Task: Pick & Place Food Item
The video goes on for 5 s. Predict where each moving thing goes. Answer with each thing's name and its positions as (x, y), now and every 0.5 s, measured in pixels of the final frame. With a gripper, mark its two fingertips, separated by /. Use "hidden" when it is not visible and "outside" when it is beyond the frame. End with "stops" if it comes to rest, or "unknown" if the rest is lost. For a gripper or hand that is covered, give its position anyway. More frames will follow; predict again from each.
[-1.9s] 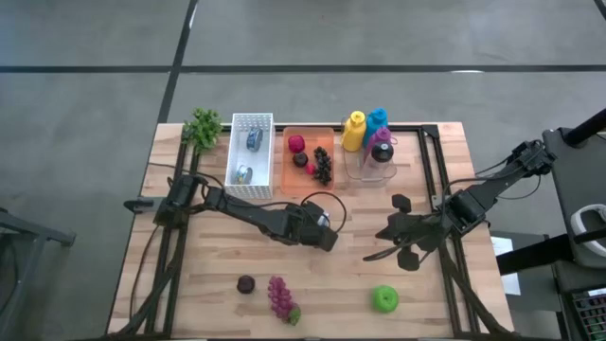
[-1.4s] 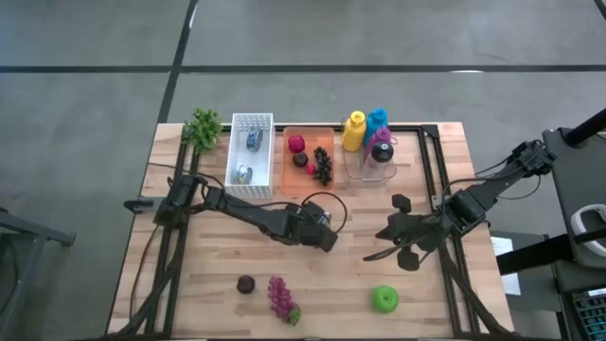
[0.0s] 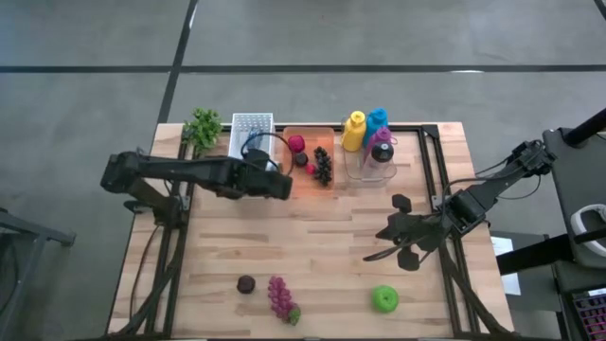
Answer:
silver and blue tin can: (267, 170) hidden (254, 166) stops
robot's left gripper: (266, 173)/(278, 176) (248, 158)/(260, 161) (253, 156)/(264, 158) (253, 160)/(263, 161) (250, 160)/(264, 161) (249, 159)/(265, 162) (242, 149)/(257, 152) (252, 165)/(258, 168) (264, 209)/(264, 209) (267, 231)/(267, 231) (268, 240)/(268, 240)
robot's right gripper: (376, 237)/(376, 237) (376, 237)/(376, 237) (376, 237)/(376, 237) (376, 236)/(376, 236) (376, 236)/(376, 236) (376, 236)/(376, 236) (376, 237)/(376, 236) (376, 237)/(376, 237) (375, 240)/(375, 240) (397, 284)/(397, 284) (385, 302)/(385, 302)

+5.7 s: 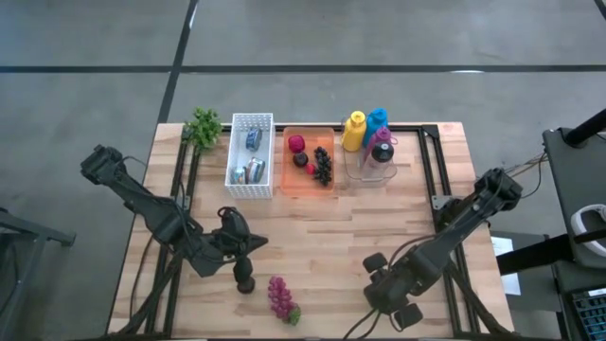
green apple: hidden hidden hidden hidden hidden hidden hidden hidden hidden (360, 280) (340, 250)
robot's right gripper: (383, 305)/(377, 294) (383, 305)/(376, 294) (387, 302)/(383, 294) (386, 307)/(382, 301) (387, 305)/(384, 300) (391, 300)/(388, 296) (390, 299)/(388, 295) (388, 301)/(386, 298) (388, 299)/(387, 298) (377, 292)/(377, 292) (343, 252)/(343, 252)

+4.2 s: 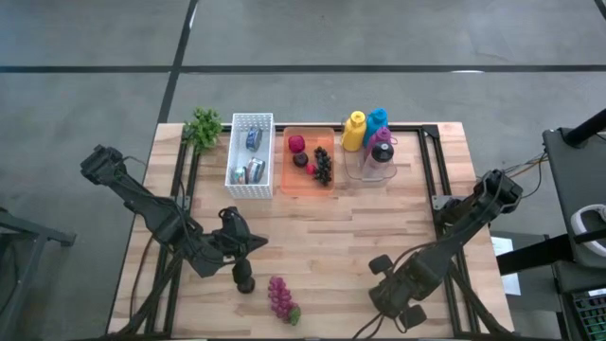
green apple: hidden (360, 280) (327, 227) (305, 182) (300, 177) stops
robot's left gripper: (268, 241)/(268, 242) (268, 241)/(268, 241) (264, 235)/(264, 236) (256, 220)/(256, 220) (256, 213)/(256, 214) (256, 213)/(256, 213) (256, 213)/(256, 213) (256, 213)/(256, 213) (256, 219)/(256, 219) (258, 225)/(259, 228) (269, 258)/(268, 267)
robot's right gripper: (386, 299)/(386, 299) (363, 280)/(363, 280) (332, 228)/(332, 228) (313, 164)/(313, 164) (303, 170)/(303, 170) (299, 172)/(299, 172) (297, 173)/(300, 169) (297, 169)/(300, 165) (302, 201)/(302, 201) (310, 228)/(310, 228) (314, 243)/(314, 243)

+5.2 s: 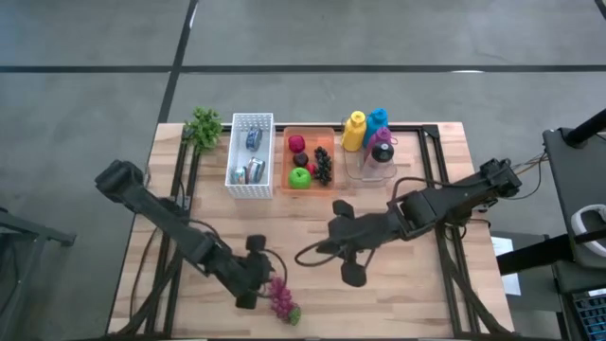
purple grape bunch: (283, 300) (283, 300) (284, 303) (284, 304) (285, 305) (285, 305) (285, 305) (286, 299) (287, 283) (287, 226) (288, 169)
robot's left gripper: (274, 271)/(273, 279) (275, 280)/(274, 288) (276, 283)/(276, 290) (275, 286)/(275, 293) (276, 286)/(276, 294) (276, 286)/(276, 294) (276, 290)/(276, 291) (277, 290)/(277, 290) (281, 278)/(281, 278) (277, 230)/(277, 230) (284, 166)/(284, 166)
robot's right gripper: (317, 250)/(317, 250) (321, 257)/(321, 257) (321, 257)/(321, 257) (322, 257)/(322, 257) (322, 257)/(322, 257) (322, 257)/(322, 257) (322, 256)/(322, 256) (322, 256)/(322, 256) (323, 256)/(323, 256) (332, 246)/(332, 246) (331, 242)/(331, 242)

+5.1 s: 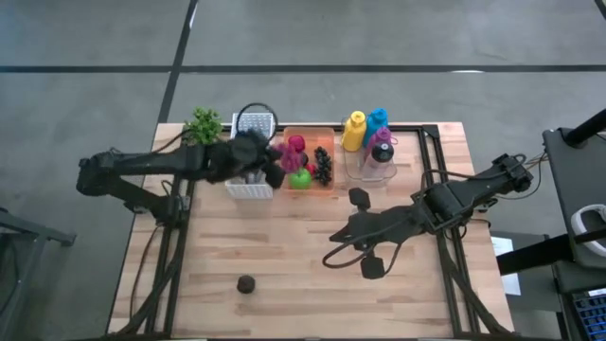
purple grape bunch: (288, 157) (298, 150) stops
dark round mangosteen: (246, 284) (246, 284) (246, 284) (246, 284) (246, 284) (246, 284) (246, 284) (246, 284) (246, 284) (253, 287) (265, 292)
robot's left gripper: (282, 155)/(282, 155) (296, 140)/(296, 140) (307, 142)/(307, 143) (303, 141)/(308, 144) (302, 141)/(309, 147) (277, 180)/(281, 186) (246, 256)/(249, 261) (224, 285)/(227, 288) (231, 280)/(234, 283) (237, 281)/(240, 284) (249, 285)/(252, 288)

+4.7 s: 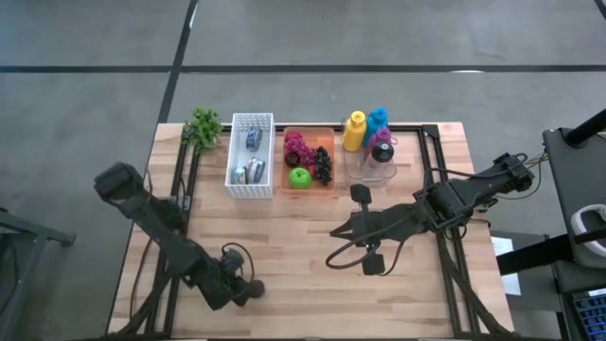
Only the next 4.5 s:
dark round mangosteen: (256, 289) (271, 294) (279, 290) (290, 287) (289, 286) (293, 272) (299, 248) stops
robot's left gripper: (241, 285)/(245, 287) (259, 285)/(262, 288) (275, 275)/(277, 279) (264, 290)/(265, 294) (279, 309)/(279, 313) (287, 287)/(288, 291) (295, 260)/(296, 265) (296, 261)/(297, 265) (283, 240)/(283, 242) (260, 222)/(260, 222)

